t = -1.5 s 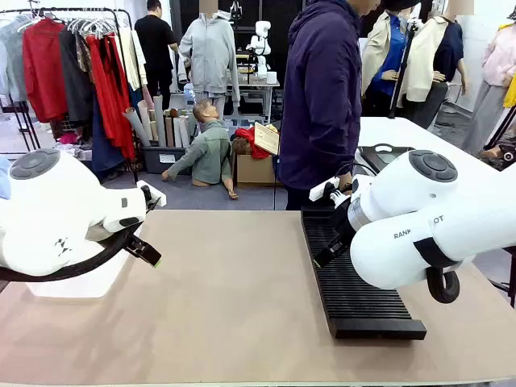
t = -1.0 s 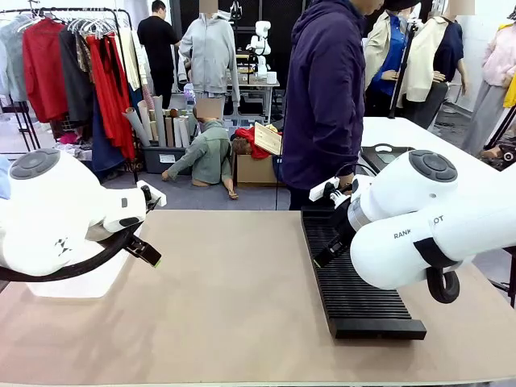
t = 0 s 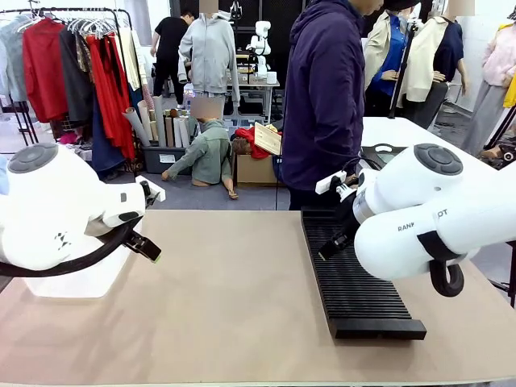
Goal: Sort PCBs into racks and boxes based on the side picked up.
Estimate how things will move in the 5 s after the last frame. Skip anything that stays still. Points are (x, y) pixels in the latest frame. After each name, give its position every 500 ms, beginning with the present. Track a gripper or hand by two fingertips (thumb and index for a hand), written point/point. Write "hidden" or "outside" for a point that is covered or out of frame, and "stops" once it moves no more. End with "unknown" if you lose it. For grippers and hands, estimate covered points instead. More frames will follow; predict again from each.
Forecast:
black serving tray: (393, 162) (393, 162) (393, 162) (372, 150) (332, 156) (261, 175) (245, 180) (239, 181) stops
green circuit board: hidden hidden hidden hidden (343, 152) (283, 175) (269, 180) (263, 181) (260, 172) (253, 169) (244, 173)
green circuit board: hidden hidden hidden hidden (319, 161) (240, 179) (222, 182) (215, 183) stops
hand on the left: (359, 190)/(355, 199) outside outside (364, 152)/(360, 160) (293, 159)/(290, 167) (202, 171)/(201, 180) (220, 167)/(215, 175) (245, 170)/(240, 177) (250, 164)/(253, 173) (243, 160)/(251, 168) (240, 165)/(246, 168)
hand on the right: outside outside outside (374, 127)/(378, 131) (367, 139)/(360, 146) (318, 166)/(315, 177) (304, 172)/(303, 184) (298, 173)/(298, 186) stops
robot's left gripper: (158, 260)/(131, 244) (158, 242)/(128, 233) (156, 221)/(128, 225) (147, 189)/(135, 210) (120, 183)/(117, 212) (99, 180)/(98, 211) stops
robot's right gripper: (350, 237)/(323, 254) (350, 216)/(320, 227) (352, 215)/(319, 214) (351, 208)/(328, 189) (369, 197)/(361, 167) (383, 197)/(382, 165) stops

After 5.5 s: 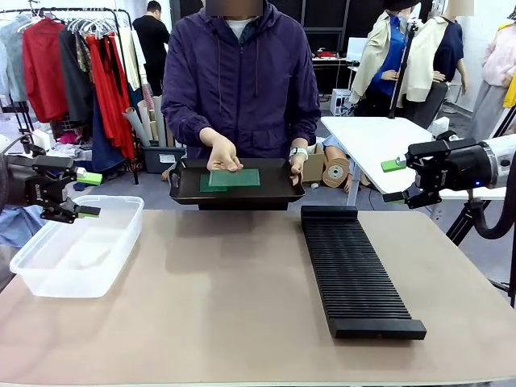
green circuit board: (235, 177) (235, 179) (234, 178) (236, 180) (240, 185) (245, 186) (250, 188) (253, 190) stops
hand on the left: (237, 169)/(242, 167) (235, 170)/(238, 166) (234, 169)/(237, 165) (237, 170)/(239, 166) (240, 175)/(242, 170) (244, 177)/(247, 171) (248, 178)/(251, 172) stops
hand on the right: (293, 172)/(293, 185) (287, 174)/(291, 185) (278, 179)/(290, 186) (279, 179)/(292, 186) (281, 181)/(294, 189) stops
robot's right gripper: (383, 199)/(382, 168) (383, 199)/(382, 168) (378, 199)/(377, 169) (340, 196)/(342, 168) (321, 196)/(325, 169) (302, 200)/(306, 174) (286, 197)/(289, 171) (268, 197)/(269, 173) (265, 197)/(266, 174) (261, 192)/(261, 180) (259, 187)/(259, 186)

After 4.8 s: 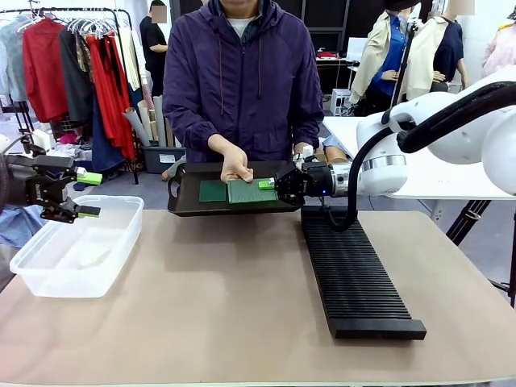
green circuit board: (252, 191) (251, 192) (251, 193) (252, 193) (252, 193) (252, 193) (256, 190) (268, 185) (297, 181) (322, 186) (336, 197)
hand on the left: (250, 180)/(252, 173) (248, 181)/(251, 175) (227, 173)/(227, 176) (187, 175)/(183, 182) (168, 179)/(163, 185) stops
robot's right gripper: (260, 188)/(260, 185) (258, 187)/(258, 186) (259, 189)/(259, 188) (259, 189)/(259, 188) (259, 189)/(259, 188) (259, 189)/(259, 188) (260, 189)/(260, 188) (274, 181)/(274, 181) (309, 171)/(309, 171) (332, 181)/(332, 181) (353, 196)/(354, 196)

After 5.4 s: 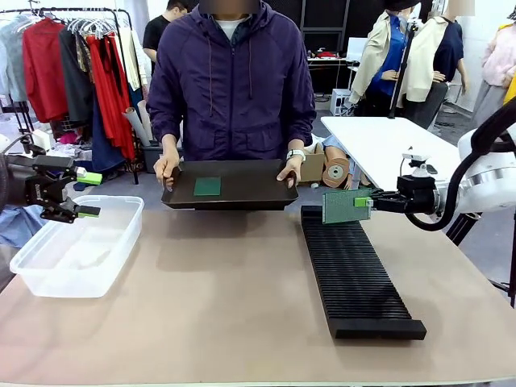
green circuit board: (347, 206) (349, 211) (352, 222) (351, 230) (351, 231) (351, 231) (349, 232) stops
robot's right gripper: (355, 202)/(356, 202) (359, 208)/(359, 208) (361, 218)/(361, 219) (360, 227)/(360, 228) (359, 228)/(360, 229) (359, 228)/(360, 229) (359, 229)/(359, 230) (356, 231)/(356, 231) stops

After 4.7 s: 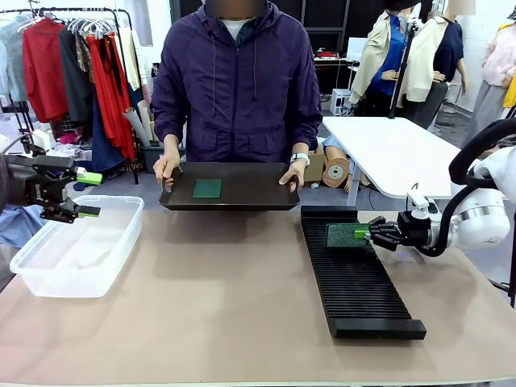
green circuit board: (207, 188) (207, 188) (209, 188) (211, 187) (214, 185) (216, 184) (217, 183) (219, 182) (220, 181) (227, 174) (234, 154)
hand on the left: (166, 177)/(161, 183) (167, 177)/(162, 183) (169, 177)/(162, 181) (180, 177)/(180, 181) (190, 176)/(198, 180) (200, 176)/(216, 180) (202, 174)/(216, 177) (204, 173)/(215, 175) (214, 170)/(208, 173) (225, 156)/(214, 164) (233, 136)/(221, 146)
robot's right gripper: (356, 233)/(356, 233) (356, 233)/(356, 234) (356, 233)/(356, 234) (355, 234)/(355, 235) (355, 235)/(355, 236) (353, 233)/(357, 243) (355, 227)/(362, 244) stops

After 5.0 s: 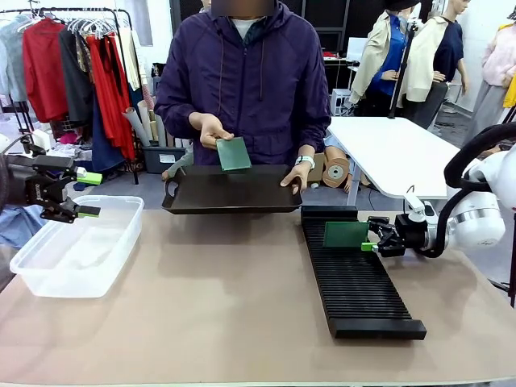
green circuit board: (234, 154) (236, 138) (238, 142) (239, 152) (238, 165) (238, 173) (236, 173) (233, 175) (232, 178) (231, 181) (227, 182)
hand on the left: (233, 136)/(221, 146) (237, 123)/(225, 134) (241, 125)/(227, 136) (242, 135)/(228, 145) (241, 146)/(228, 155) (240, 153)/(226, 161) (237, 153)/(224, 162) (235, 155)/(222, 164) (234, 158)/(221, 166) (232, 162)/(219, 169) (230, 164)/(217, 170)
hand on the right: (281, 185)/(294, 193) (282, 184)/(294, 193) (284, 183)/(297, 191) (284, 181)/(297, 189) (283, 179)/(296, 187) (280, 178)/(292, 185) (276, 177)/(289, 184) (273, 179)/(287, 186) (273, 179)/(287, 185) (276, 179)/(289, 186) (279, 180)/(292, 188)
robot's left gripper: (100, 181)/(99, 211) (100, 181)/(99, 211) (100, 181)/(99, 211) (100, 181)/(99, 211) (100, 181)/(99, 211) (100, 181)/(99, 211) (100, 181)/(99, 211) (101, 180)/(100, 210) (130, 173)/(130, 202) (159, 173)/(163, 201) (182, 171)/(187, 199)
robot's right gripper: (356, 228)/(363, 245) (356, 214)/(363, 231) (351, 200)/(359, 213) (347, 194)/(355, 191) (356, 204)/(363, 181) (368, 204)/(380, 175) stops

